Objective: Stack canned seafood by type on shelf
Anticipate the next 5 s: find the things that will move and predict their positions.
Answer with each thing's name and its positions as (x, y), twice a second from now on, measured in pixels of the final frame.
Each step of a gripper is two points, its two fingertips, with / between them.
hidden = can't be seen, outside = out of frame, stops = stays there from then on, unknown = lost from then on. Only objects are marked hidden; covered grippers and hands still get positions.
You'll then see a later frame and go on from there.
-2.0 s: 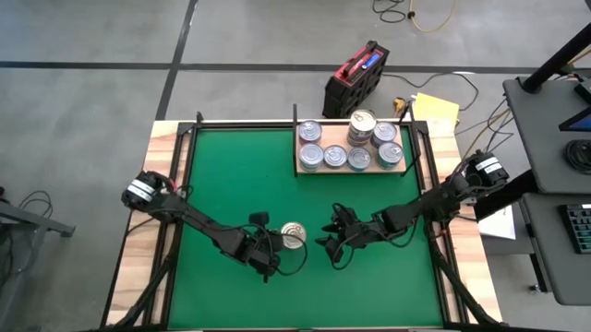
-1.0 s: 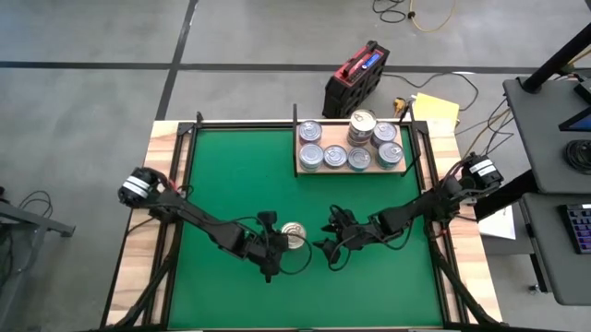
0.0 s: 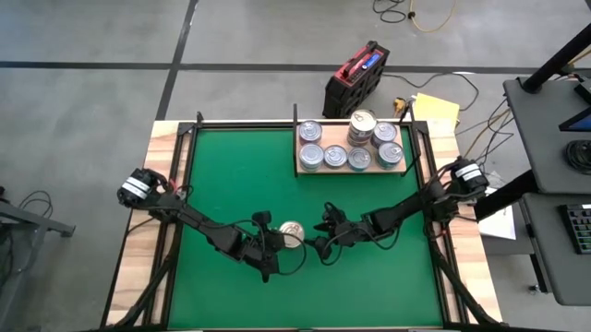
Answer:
gold-lidded seafood can: (291, 234) (290, 234) (290, 234) (289, 234) (288, 234) (280, 234) (277, 233) (276, 232) (281, 231) (300, 230) (309, 227)
robot's left gripper: (281, 238)/(281, 238) (281, 239)/(281, 239) (280, 239)/(280, 239) (280, 240)/(280, 240) (280, 240)/(280, 240) (279, 241)/(279, 241) (279, 241)/(279, 241) (279, 241)/(279, 241) (278, 243)/(278, 243) (277, 234)/(277, 234) (276, 201)/(276, 201)
robot's right gripper: (305, 240)/(313, 228) (302, 241)/(310, 229) (301, 239)/(310, 227) (301, 239)/(310, 227) (292, 245)/(301, 232) (285, 248)/(293, 234) (284, 243)/(288, 224) (280, 241)/(282, 224) (283, 236)/(285, 225) (303, 234)/(305, 224) (314, 229)/(314, 222)

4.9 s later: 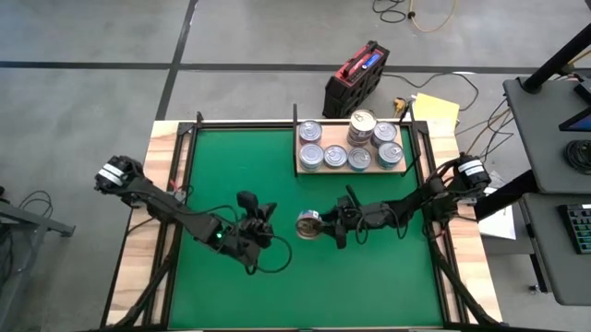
gold-lidded seafood can: (308, 225) (312, 234) (316, 243) (319, 249) (317, 245) (314, 247) (314, 245) (312, 236) (312, 231) (318, 230) (322, 225)
robot's left gripper: (276, 205)/(276, 205) (288, 203)/(288, 205) (300, 221)/(304, 233) (306, 231)/(311, 249) (306, 235)/(310, 253) (308, 240)/(310, 258) (309, 242)/(311, 254) (307, 233)/(311, 244) (306, 228)/(310, 239) (313, 230)/(316, 234) (317, 227)/(318, 229)
robot's right gripper: (312, 226)/(313, 219) (317, 236)/(317, 228) (320, 245)/(319, 236) (323, 251)/(322, 241) (323, 248)/(322, 237) (317, 253)/(316, 241) (318, 259)/(316, 236) (326, 246)/(326, 224) (333, 243)/(333, 220) (339, 252)/(339, 235) (338, 241)/(339, 230)

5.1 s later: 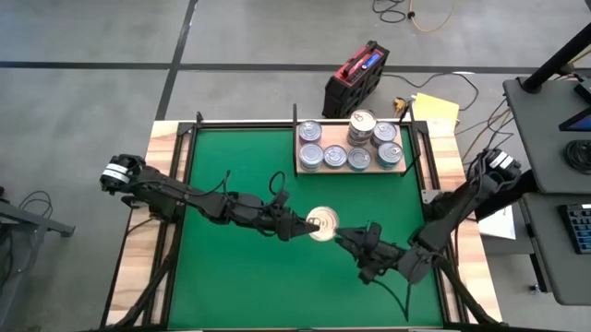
gold-lidded seafood can: (322, 224) (322, 227) (320, 224) (331, 209) (339, 179) (333, 170) (349, 153) (358, 125) (361, 114) stops
robot's left gripper: (317, 226)/(319, 229) (317, 230)/(318, 233) (316, 232)/(317, 238) (317, 225)/(316, 240) (304, 207)/(307, 226) (270, 172)/(278, 189) (250, 152)/(260, 166) (246, 149)/(255, 162) (252, 163)/(259, 178) (288, 202)/(287, 219) (281, 198)/(282, 215)
robot's right gripper: (336, 239)/(337, 230) (325, 234)/(324, 230) (322, 232)/(322, 229) (329, 223)/(331, 217) (345, 190)/(350, 179) (328, 183)/(329, 171) (348, 163)/(352, 152) (350, 135)/(354, 124) (358, 124)/(363, 114) stops

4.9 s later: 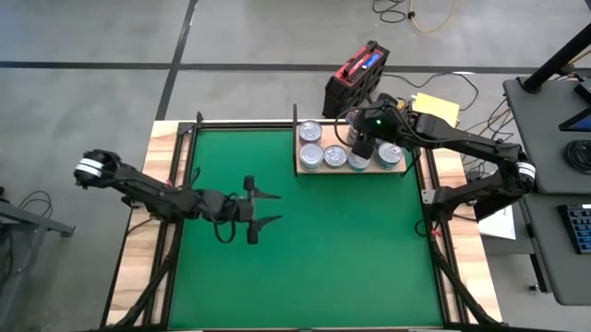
gold-lidded seafood can: (357, 116) (357, 115) (347, 112) (336, 135) (352, 126) (363, 123) (362, 120) stops
robot's left gripper: (282, 199)/(283, 216) (281, 194)/(283, 210) (269, 190)/(272, 206) (268, 180)/(272, 195) stops
robot's right gripper: (355, 128)/(361, 117) (353, 125)/(358, 115) (346, 121)/(352, 110) (329, 152)/(331, 141) (349, 138)/(352, 128) (362, 133)/(366, 122) (359, 129)/(363, 119) (360, 131)/(363, 121) (363, 128)/(366, 118) (356, 126)/(359, 116) (357, 127)/(360, 117)

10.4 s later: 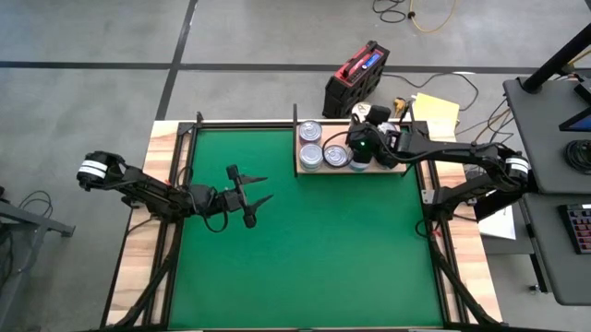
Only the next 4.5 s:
robot's left gripper: (268, 180)/(273, 195) (268, 180)/(273, 195) (268, 180)/(273, 194) (268, 180)/(273, 194) (268, 180)/(273, 194) (268, 179)/(273, 194) (268, 178)/(273, 194) (269, 180)/(273, 195) (274, 193)/(274, 208) (281, 191)/(281, 208)
robot's right gripper: (358, 132)/(364, 117) (358, 132)/(365, 117) (357, 133)/(364, 118) (357, 133)/(364, 118) (355, 135)/(365, 120) (332, 169)/(341, 154) (304, 200)/(307, 184) (293, 206)/(293, 191) (291, 212)/(291, 196) (299, 206)/(299, 191)

